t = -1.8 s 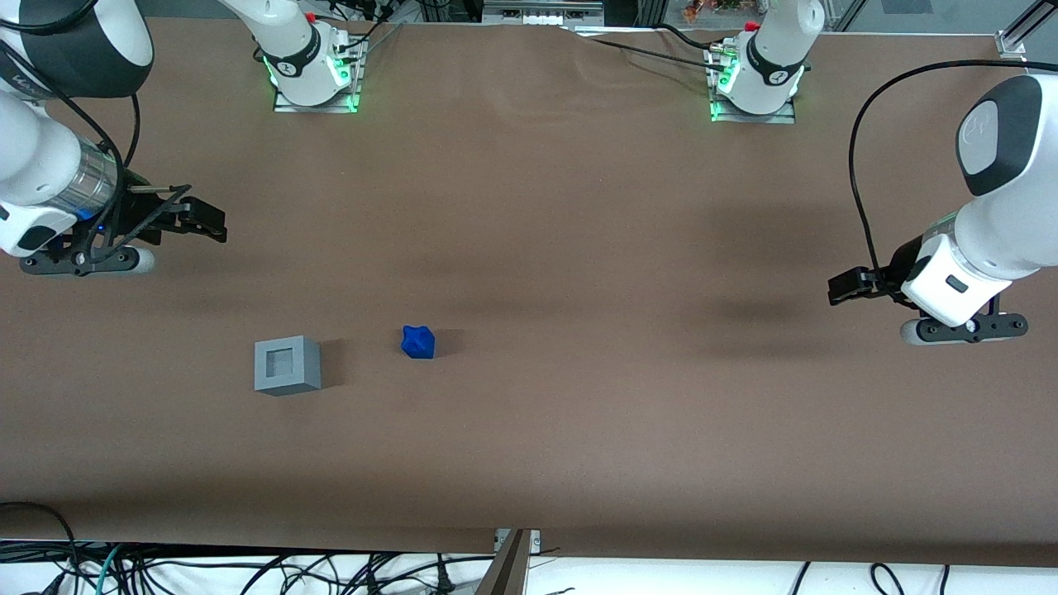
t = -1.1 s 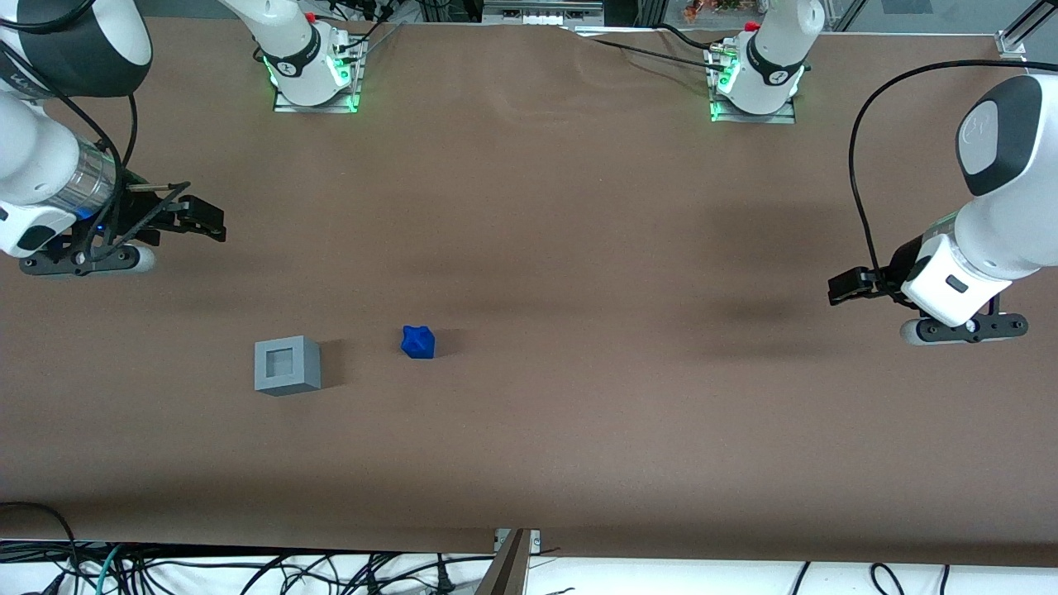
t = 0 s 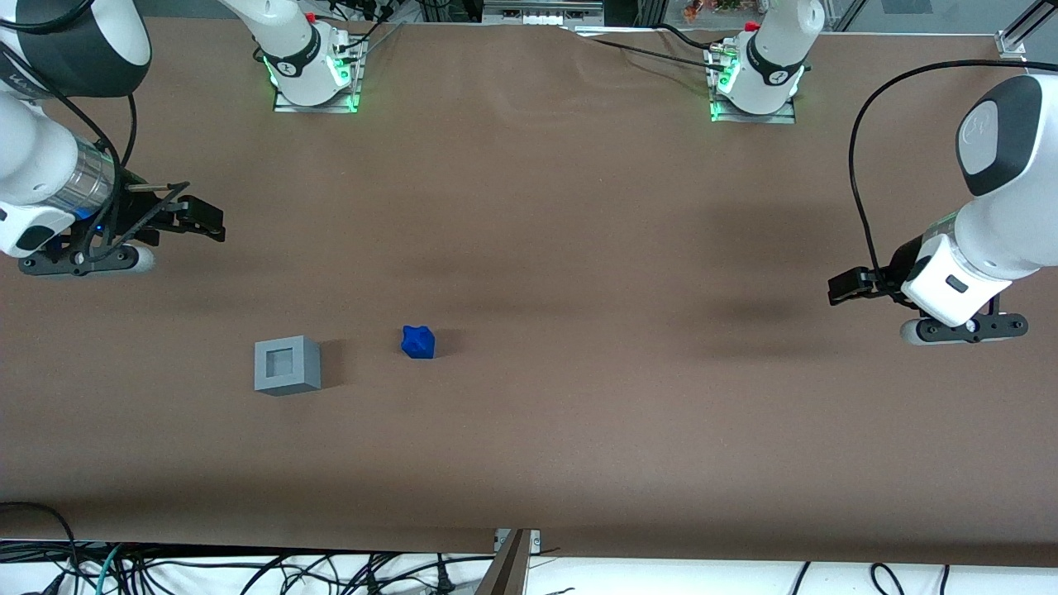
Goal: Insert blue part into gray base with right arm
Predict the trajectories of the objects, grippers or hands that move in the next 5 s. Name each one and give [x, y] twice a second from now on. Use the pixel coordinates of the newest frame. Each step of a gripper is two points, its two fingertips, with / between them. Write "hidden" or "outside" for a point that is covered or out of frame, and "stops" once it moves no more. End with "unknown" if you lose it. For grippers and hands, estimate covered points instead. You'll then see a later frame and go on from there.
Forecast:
gripper: [161, 241]/[220, 236] [161, 241]/[220, 236] [161, 241]/[221, 236] [161, 241]/[221, 236] [163, 241]/[222, 236] [167, 241]/[226, 236] [285, 281]/[339, 281] [371, 330]/[418, 335] [386, 341]/[429, 350] stops

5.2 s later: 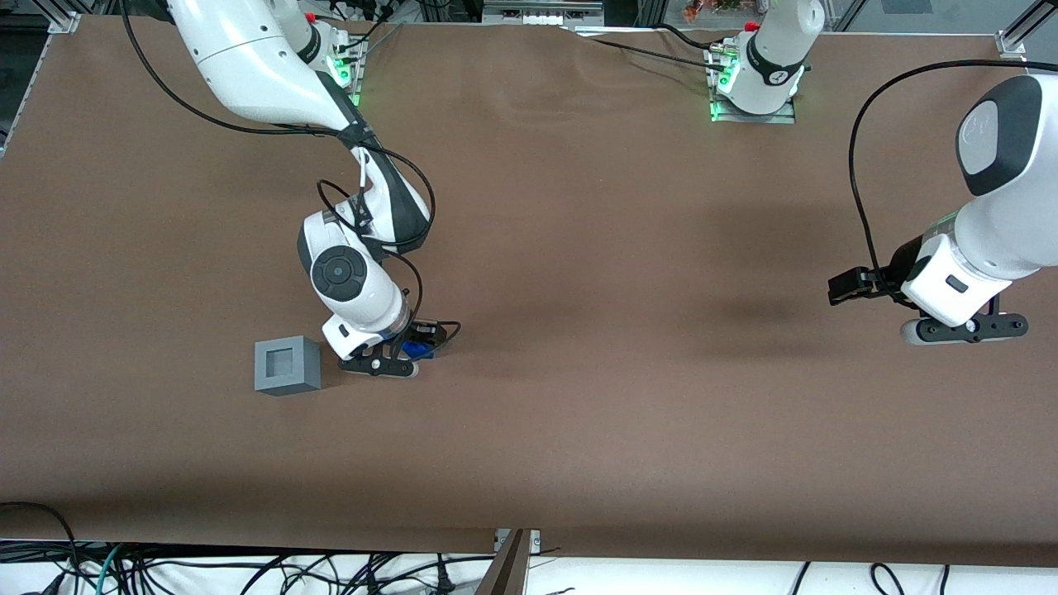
blue part: [418, 342] [418, 342] [394, 350] [321, 344] [292, 337] [282, 338] [268, 359] stops
gripper: [392, 340]/[434, 344] [400, 342]/[428, 344] [379, 348]/[405, 347] [301, 341]/[328, 337] [264, 336]/[291, 331] [261, 337]/[288, 331] [245, 361]/[272, 355] [247, 362]/[273, 357] stops

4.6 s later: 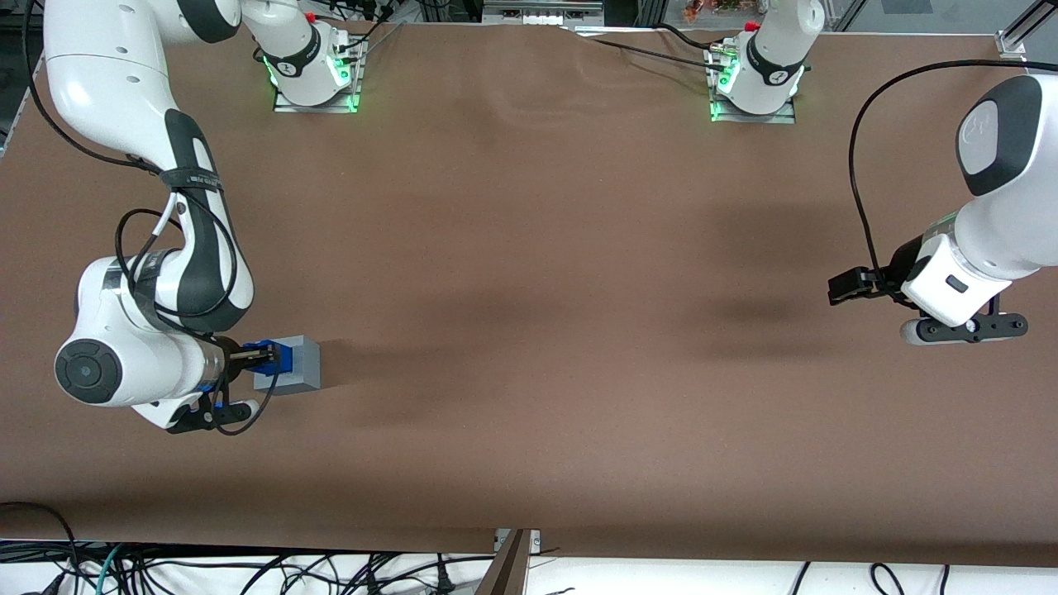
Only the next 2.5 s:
gripper: [250, 360]/[276, 356] [254, 365]/[280, 360] [247, 369]/[288, 363] [208, 377]/[263, 368] [154, 301]/[217, 292] [150, 247]/[212, 238]

